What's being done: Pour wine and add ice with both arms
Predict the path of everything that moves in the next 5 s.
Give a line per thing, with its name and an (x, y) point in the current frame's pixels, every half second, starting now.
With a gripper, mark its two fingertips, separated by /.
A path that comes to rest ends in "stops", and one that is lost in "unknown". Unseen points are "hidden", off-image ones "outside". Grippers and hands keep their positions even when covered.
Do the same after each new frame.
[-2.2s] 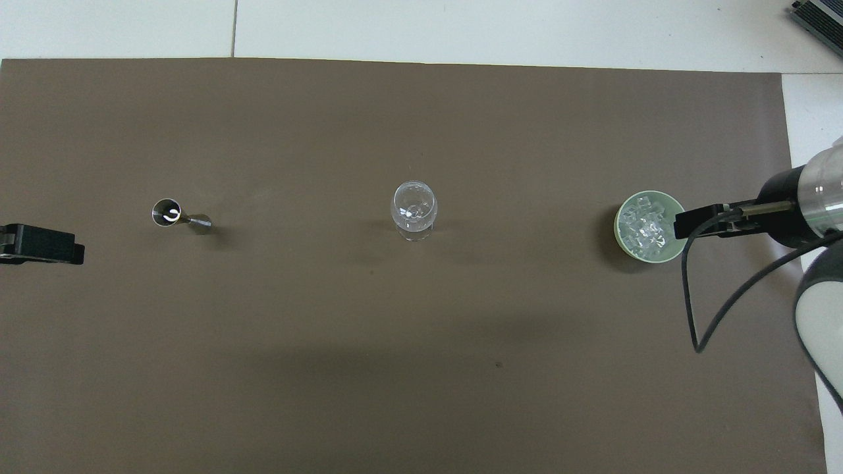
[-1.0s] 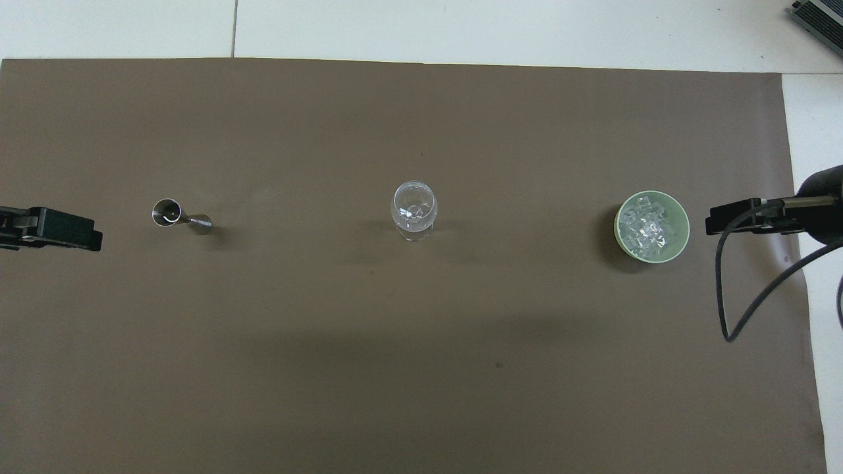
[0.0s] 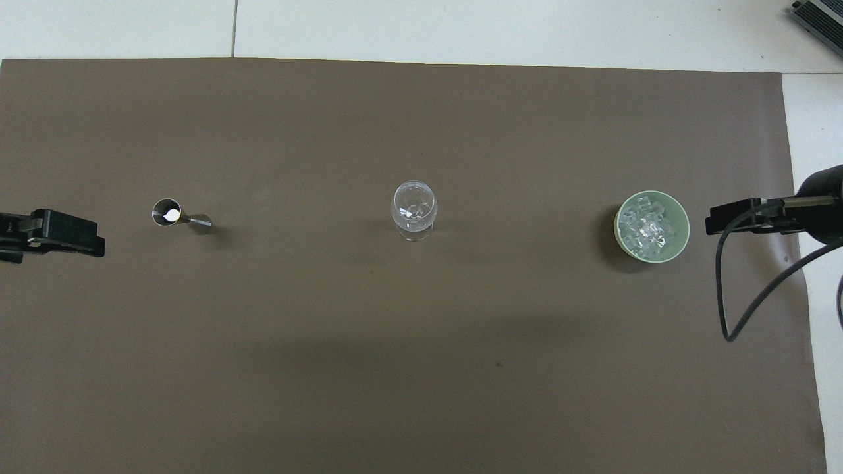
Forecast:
robot's left gripper: (97, 247)/(20, 254) (96, 245)/(21, 277) (64, 247)/(7, 300) (63, 227)/(37, 293) (53, 196)/(67, 261) (50, 203)/(79, 257) (73, 215)/(106, 260) (97, 231)/(128, 271) (128, 239)/(158, 276) (145, 232)/(178, 265) (170, 220)/(205, 250)

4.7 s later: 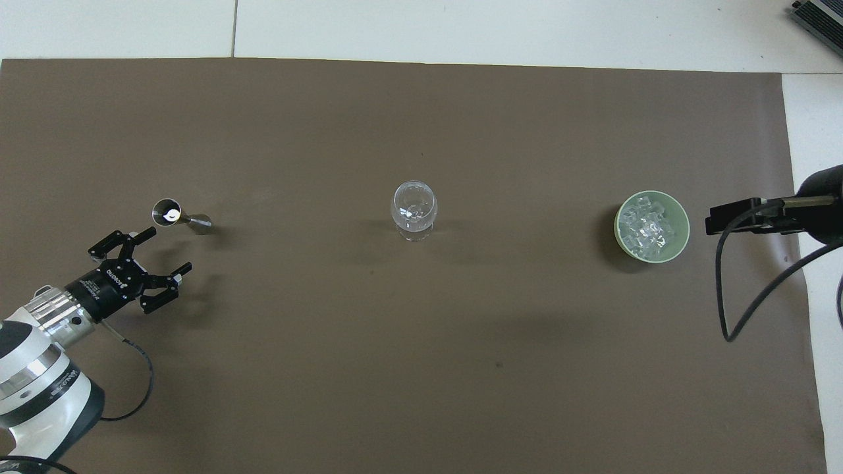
steel jigger: (182, 217) (182, 217) (182, 217) (182, 217) (182, 217) (182, 217) (182, 217) (182, 217) (183, 216) (182, 204) (200, 183)
robot's left gripper: (155, 229)/(189, 261) (173, 220)/(208, 249) (171, 219)/(207, 246) (170, 216)/(208, 243) (174, 214)/(207, 236) (176, 207)/(207, 228) (180, 207)/(205, 223) (183, 208)/(203, 221) (188, 210)/(197, 216) (182, 197)/(191, 202) (206, 175)/(214, 181)

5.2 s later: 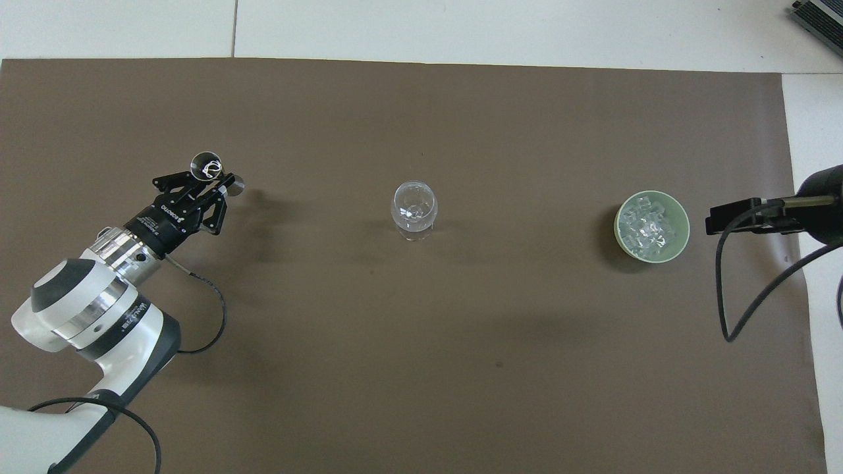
steel jigger: (217, 175) (258, 169) (292, 165) (338, 163) (369, 155) (386, 157) (389, 157) (392, 159) (396, 161) stops
robot's left gripper: (225, 166)/(233, 173) (264, 161)/(272, 168) (289, 154)/(298, 162) (345, 156)/(352, 165) (368, 144)/(376, 153) (389, 151)/(397, 160) (390, 148)/(397, 158) (394, 147)/(400, 158) (398, 150)/(403, 161) stops

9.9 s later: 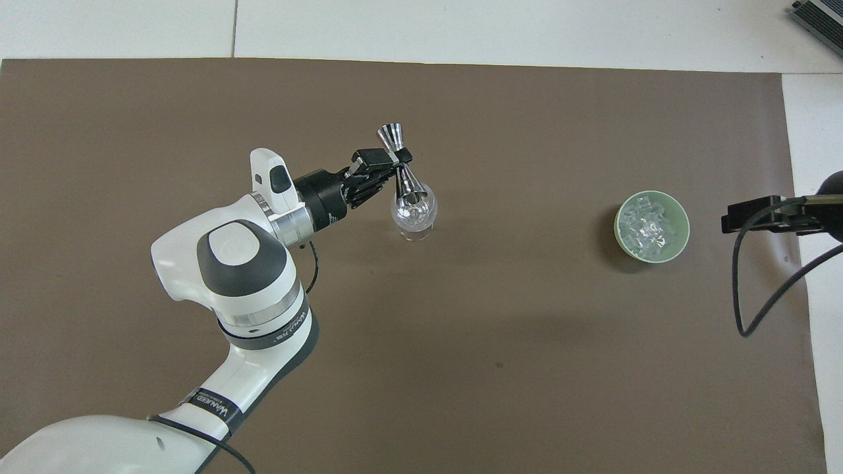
robot's left gripper: (407, 151)/(404, 158) (408, 152)/(404, 158) (408, 153)/(404, 159) (408, 152)/(404, 158) (408, 150)/(404, 156) (413, 150)/(409, 156) (417, 153)/(413, 159) (417, 152)/(413, 159) (418, 151)/(414, 157) (409, 145)/(406, 152) (396, 135)/(397, 146)
robot's right gripper: (800, 224)/(730, 223) (801, 222)/(730, 221) (800, 222)/(730, 221) (800, 218)/(730, 217) (793, 215)/(724, 214) (790, 216)/(721, 214) (789, 215)/(721, 214) (780, 214)/(714, 213) (776, 219)/(710, 218) stops

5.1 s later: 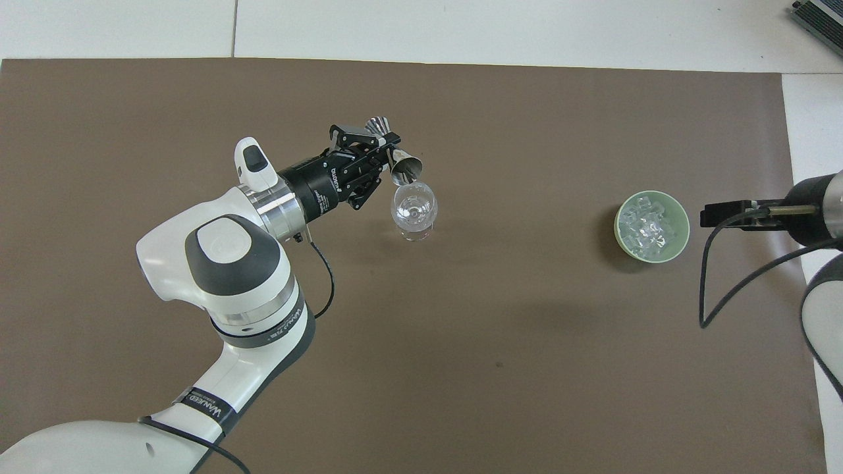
steel jigger: (395, 150) (366, 147) (330, 137) (275, 147) (225, 172) (192, 202) (176, 218) (175, 215) (181, 217) stops
robot's left gripper: (394, 134)/(395, 145) (363, 131)/(367, 143) (328, 126)/(335, 138) (275, 138)/(282, 149) (230, 169)/(237, 179) (202, 200)/(208, 209) (183, 212)/(189, 220) (186, 207)/(191, 215) stops
robot's right gripper: (773, 218)/(707, 217) (765, 225)/(701, 222) (757, 228)/(695, 225) (706, 210)/(653, 208) (676, 211)/(629, 208) (669, 222)/(622, 219) (668, 226)/(622, 224) (671, 224)/(624, 222) (673, 224)/(628, 222) (667, 224)/(631, 222) (657, 225)/(637, 224)

